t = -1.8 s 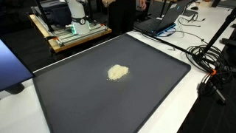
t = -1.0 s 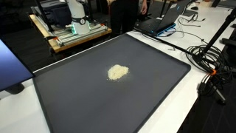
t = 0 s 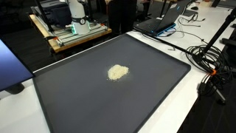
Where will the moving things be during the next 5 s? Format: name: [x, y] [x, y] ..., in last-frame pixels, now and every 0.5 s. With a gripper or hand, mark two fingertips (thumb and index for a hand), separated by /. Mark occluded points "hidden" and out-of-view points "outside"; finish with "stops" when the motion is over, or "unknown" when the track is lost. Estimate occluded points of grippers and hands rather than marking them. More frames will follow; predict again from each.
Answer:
thin wooden stick: hidden hidden hidden hidden hidden hidden hidden hidden [126, 26] [126, 35] [126, 48]
human hand on the left: [109, 1]/[107, 4] outside outside outside outside [104, 4]/[103, 7] [105, 3]/[103, 7] [105, 2]/[103, 5] [106, 2]/[104, 5] [110, 1]/[108, 5] [112, 2]/[111, 6]
human hand on the right: [142, 2]/[144, 3] outside outside outside outside [135, 4]/[137, 7] [136, 4]/[138, 7] [138, 5]/[139, 7] outside outside [116, 1]/[114, 3]
gripper: outside outside outside outside outside outside outside outside [128, 10]/[129, 11] [126, 30]/[127, 30] [127, 43]/[129, 43]

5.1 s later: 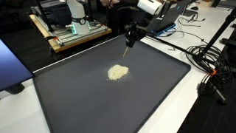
thin wooden stick: [126, 51] [126, 56] [127, 56] [130, 56] [132, 57] [134, 59] [135, 62] [133, 67] [127, 69] [123, 70] [120, 71]
human hand on the left: [112, 3]/[110, 7] [108, 3]/[105, 6] [107, 3]/[105, 6] [107, 3]/[105, 6] [107, 3]/[105, 6] [107, 3]/[105, 6] [107, 3]/[104, 6] [106, 3]/[104, 6] [106, 3]/[104, 6] outside outside
human hand on the right: [116, 1]/[114, 3] [137, 5]/[138, 7] [138, 6]/[140, 8] [139, 5]/[140, 8] [138, 6]/[140, 8] [138, 6]/[139, 9] [138, 6]/[139, 9] outside outside outside outside
gripper: [127, 46]/[129, 46] [128, 52]/[129, 52] [128, 51]/[130, 52] [132, 51]/[134, 51] [135, 53]/[136, 53] [137, 54]/[138, 54] [138, 56]/[138, 56] [135, 63]/[137, 62] [128, 66]/[129, 65] [119, 67]/[120, 66] [117, 67]/[119, 66]

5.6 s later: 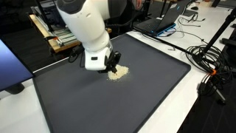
thin wooden stick: [115, 73] [112, 74] [110, 73] [107, 67] [106, 63] [108, 58] [110, 55] [111, 53] [111, 52] [117, 46] [122, 46]
gripper: [112, 71]/[113, 70] [106, 73]/[108, 71] [103, 72]/[105, 71] [101, 66]/[102, 64] [100, 61]/[101, 60] [103, 55]/[104, 54] [105, 51]/[107, 50] [108, 48]/[110, 47] [108, 46]/[110, 46] [117, 40]/[118, 40] [122, 38]/[124, 38]

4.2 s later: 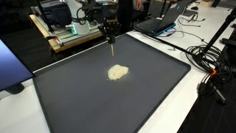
thin wooden stick: [112, 50] [120, 44] [123, 47] [125, 52] [129, 57] [132, 61] [132, 61] [132, 61] [126, 60] [120, 60] [117, 61]
gripper: [111, 44]/[113, 44] [120, 38]/[121, 38] [124, 40]/[125, 40] [127, 46]/[128, 46] [132, 52]/[132, 52] [137, 57]/[136, 56] [139, 58]/[138, 58] [136, 58]/[136, 57] [128, 55]/[128, 54] [119, 56]/[120, 55] [114, 58]/[115, 57]

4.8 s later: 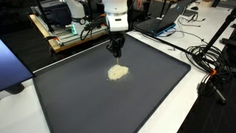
thin wooden stick: [118, 61] [116, 62] [114, 63] [113, 64] [112, 67] [113, 68] [114, 68] [114, 68] [113, 68] [112, 68] [112, 65]
gripper: [116, 57]/[117, 56] [112, 58]/[113, 57] [111, 59]/[113, 58] [112, 60]/[113, 59] [111, 62]/[112, 62] [112, 64]/[114, 64] [113, 65]/[115, 64] [113, 65]/[115, 64] [112, 65]/[114, 64] [111, 64]/[112, 64] [110, 60]/[112, 60]

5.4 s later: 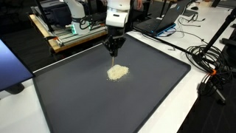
thin wooden stick: [113, 61] [119, 57] [122, 52] [126, 51] [130, 51] [133, 53] [134, 55] [127, 61] [118, 65] [109, 68] [106, 70]
human hand on the left: [106, 3]/[104, 6] [108, 3]/[105, 6] [108, 3]/[106, 6] [109, 2]/[107, 5] [111, 1]/[109, 4] [111, 1]/[110, 4] [110, 2]/[108, 4] [107, 3]/[105, 5] outside outside [106, 3]/[104, 6]
gripper: [112, 56]/[114, 56] [120, 52]/[121, 51] [125, 46]/[126, 46] [129, 45]/[130, 46] [133, 46]/[134, 47] [137, 48]/[137, 49] [138, 51]/[138, 51] [130, 57]/[131, 56] [115, 61]/[116, 60] [105, 66]/[106, 64] [99, 67]/[101, 66]

